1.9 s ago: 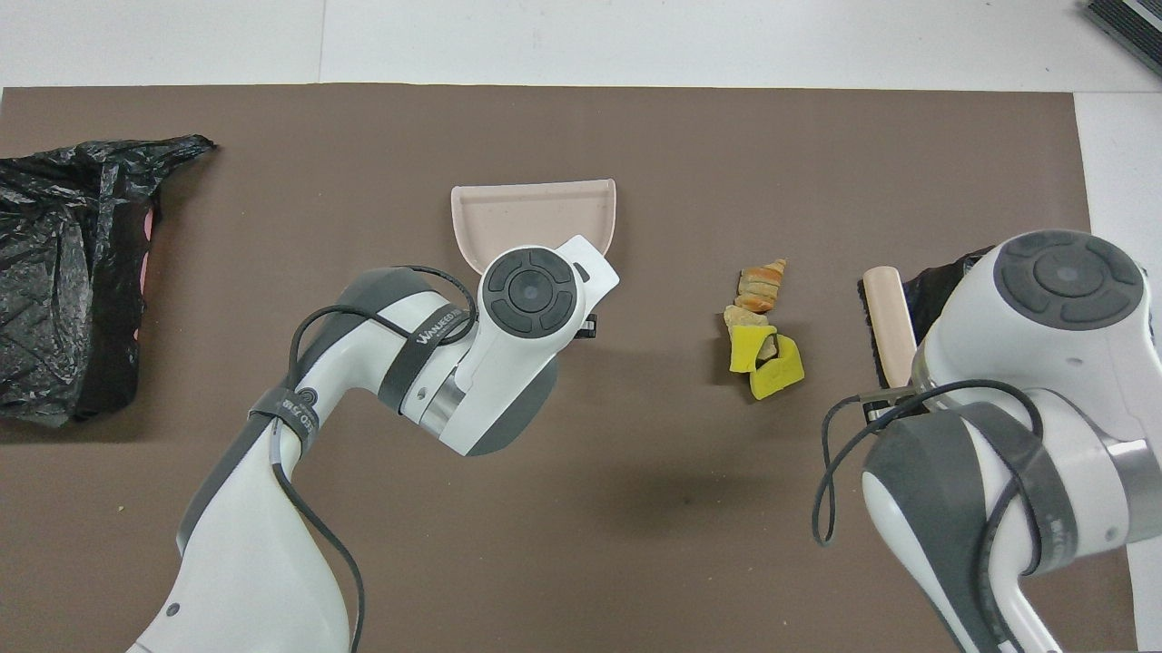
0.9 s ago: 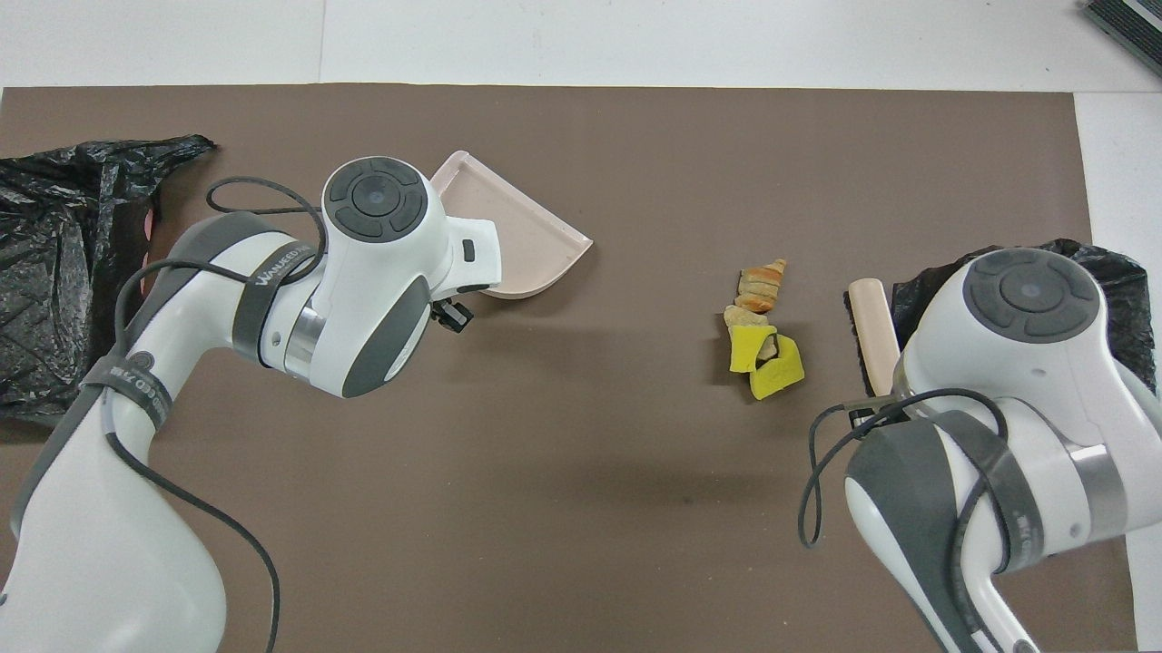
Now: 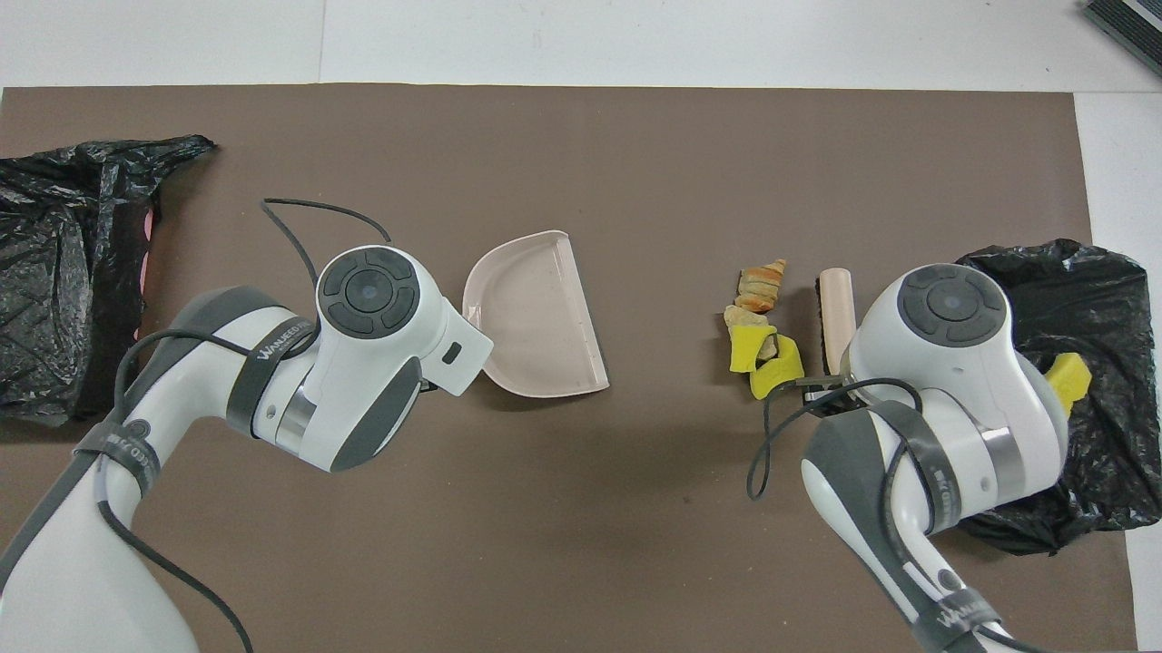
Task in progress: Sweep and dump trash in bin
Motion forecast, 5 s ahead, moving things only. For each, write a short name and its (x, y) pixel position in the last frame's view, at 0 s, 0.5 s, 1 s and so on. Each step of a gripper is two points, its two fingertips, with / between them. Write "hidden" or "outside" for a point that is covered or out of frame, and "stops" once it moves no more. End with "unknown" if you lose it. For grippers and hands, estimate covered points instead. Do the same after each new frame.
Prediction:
beige hand brush: (842, 372) (765, 374) (683, 375) (621, 375) (623, 367) (667, 348) (627, 360) (620, 374) (680, 435) (674, 504) (653, 534)
small striped croissant: (761, 285) (717, 285) (656, 282) (594, 281) (576, 283) (579, 283) (558, 288) (547, 277) stops
pale chicken nugget: (748, 326) (699, 325) (637, 326) (567, 324) (534, 319) (534, 319) (534, 331) stops
small yellow-green sponge piece: (750, 346) (692, 343) (624, 346) (544, 334) (499, 308) (499, 308) (493, 319) stops
larger yellow sponge piece: (777, 368) (717, 368) (649, 367) (570, 365) (525, 363) (525, 363) (534, 373) stops
robot's right gripper: (859, 411)/(838, 412) (790, 406)/(771, 405) (693, 411)/(675, 411) (603, 418)/(585, 417) (672, 405)/(651, 405) (721, 372)/(704, 381) (656, 389)/(639, 397) (644, 416)/(625, 423) (724, 486)/(700, 488) (689, 568)/(667, 569) (662, 598)/(642, 600)

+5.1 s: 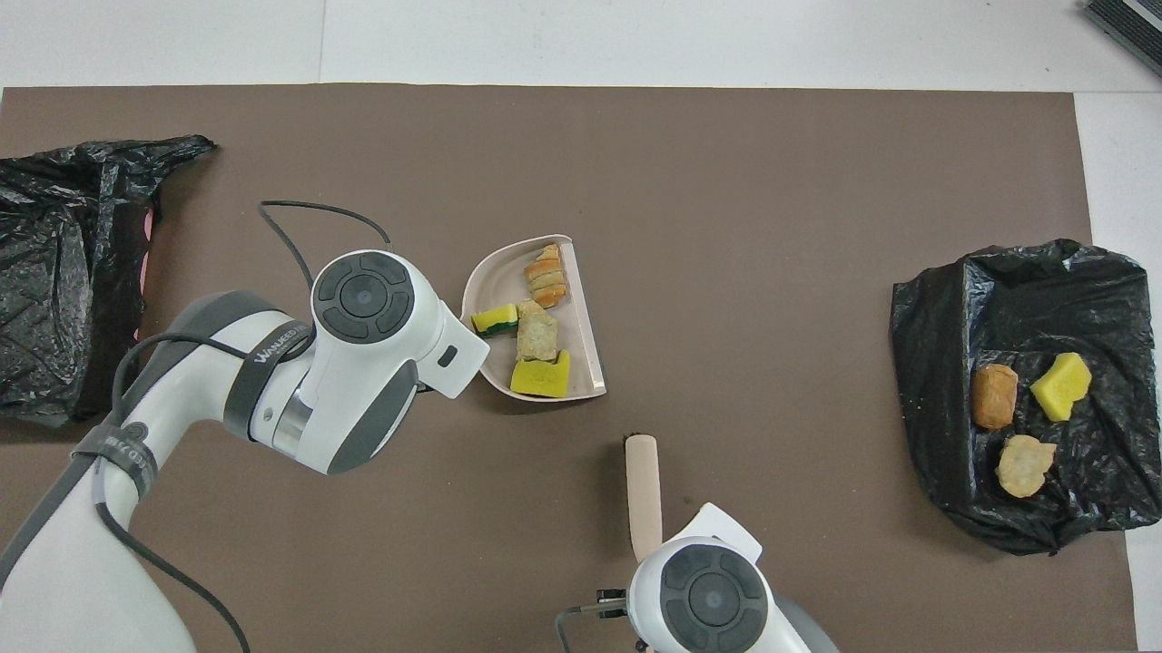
beige dustpan: (519, 323) (517, 323) (512, 321) (486, 303) (432, 263) (357, 248) (260, 249) (141, 267) (33, 296) hidden hidden
beige hand brush: (648, 539) (634, 548) (621, 553) stops
small striped croissant: (546, 276) (546, 276) (541, 274) (514, 258) (460, 215) (390, 198) (302, 196) (199, 211) (89, 238) hidden hidden
pale chicken nugget: (536, 334) (536, 334) (530, 332) (503, 314) (448, 273) (376, 258) (280, 258) (164, 278) (42, 303) hidden hidden
small yellow-green sponge piece: (496, 319) (494, 319) (489, 318) (461, 302) (406, 263) (327, 248) (231, 245) (117, 260) (4, 279) hidden hidden
larger yellow sponge piece: (541, 375) (539, 375) (534, 374) (508, 356) (455, 318) (380, 306) (284, 309) (162, 331) (35, 365) hidden hidden
robot's left gripper: (423, 349)/(419, 326) (422, 348)/(418, 326) (419, 347)/(415, 325) (388, 330)/(383, 308) (319, 287)/(314, 263) (240, 274)/(236, 249) (118, 281)/(115, 255) outside outside outside outside
robot's right gripper: (662, 596)/(642, 598) (647, 602)/(627, 604) (634, 607)/(615, 609) (638, 603)/(613, 605) (647, 566)/(575, 567) (700, 503)/(619, 500) (872, 408)/(781, 397) (1049, 357)/(950, 334) outside/(1127, 352) outside/(1101, 327) outside/(1108, 328)

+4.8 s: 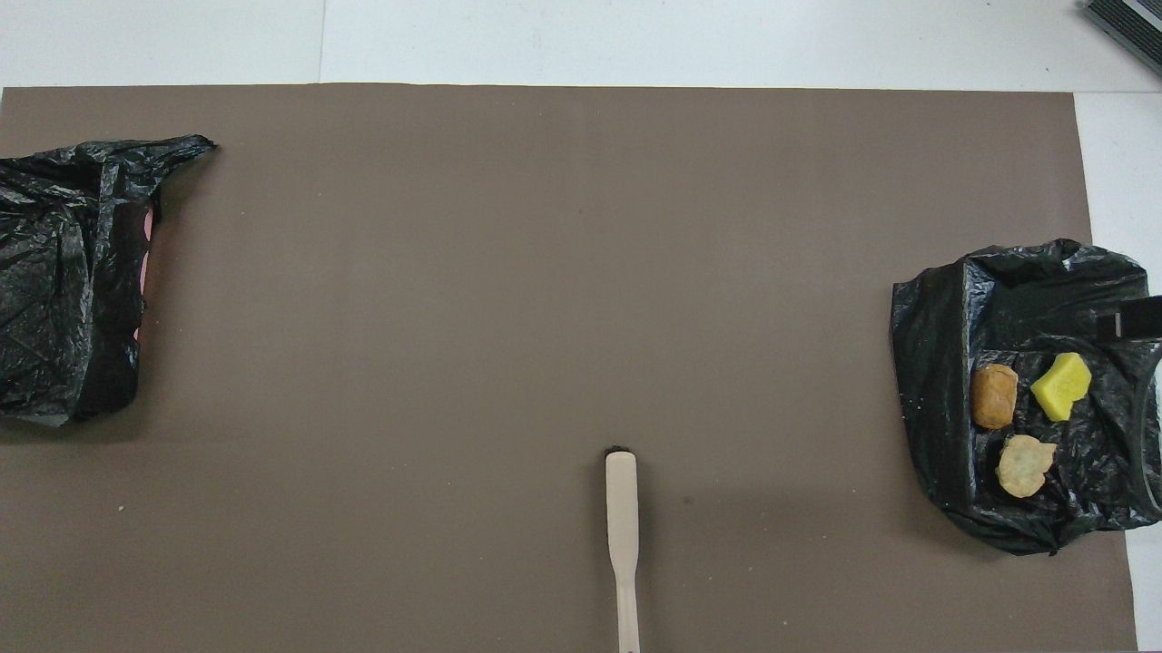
beige dustpan: hidden hidden hidden hidden (0, 312) (5, 270) (54, 223) (157, 204) (277, 201) (428, 206) (521, 235)
robot's left gripper: outside outside outside outside outside outside outside (27, 275)/(8, 250) (200, 287)/(177, 271) (397, 298)/(374, 289) (523, 330)/(499, 327)

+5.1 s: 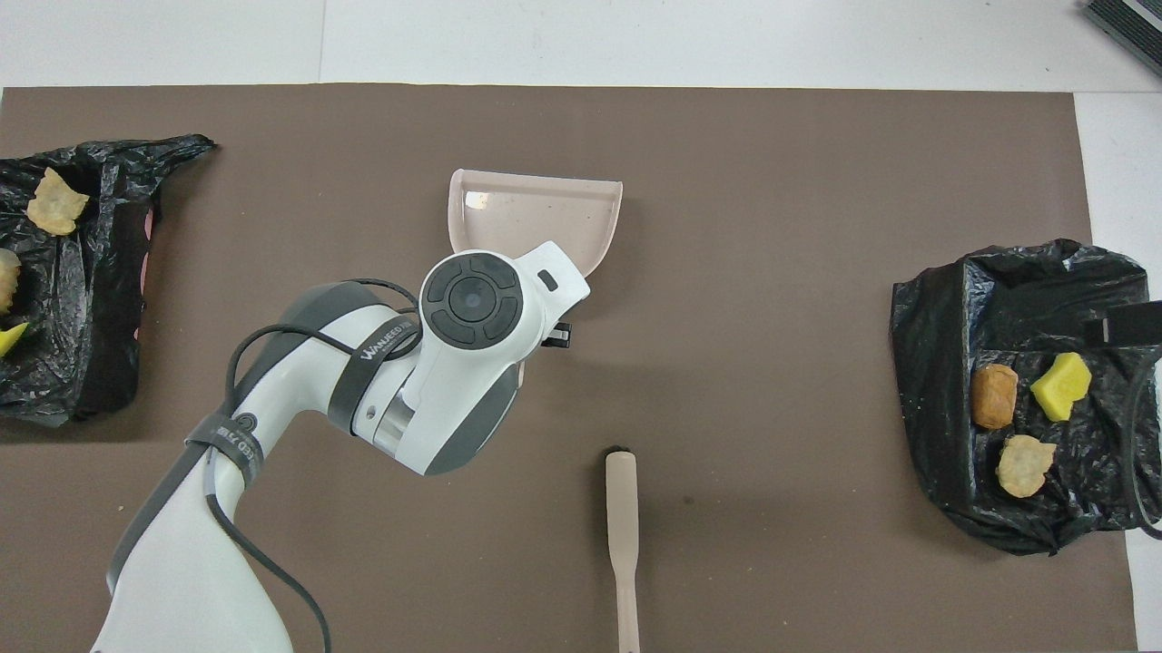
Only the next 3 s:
beige dustpan: (532, 239) (563, 261) stops
robot's left gripper: (529, 332)/(506, 330) (579, 342)/(551, 344) (547, 295)/(479, 309) (394, 239)/(319, 258) (224, 258)/(136, 264) (101, 317)/(0, 314) (87, 342)/outside
robot's right gripper: outside/(1096, 332) outside/(1096, 332) outside/(1096, 332) outside/(1096, 332) outside/(1096, 332) outside/(1098, 332) outside/(1122, 339)

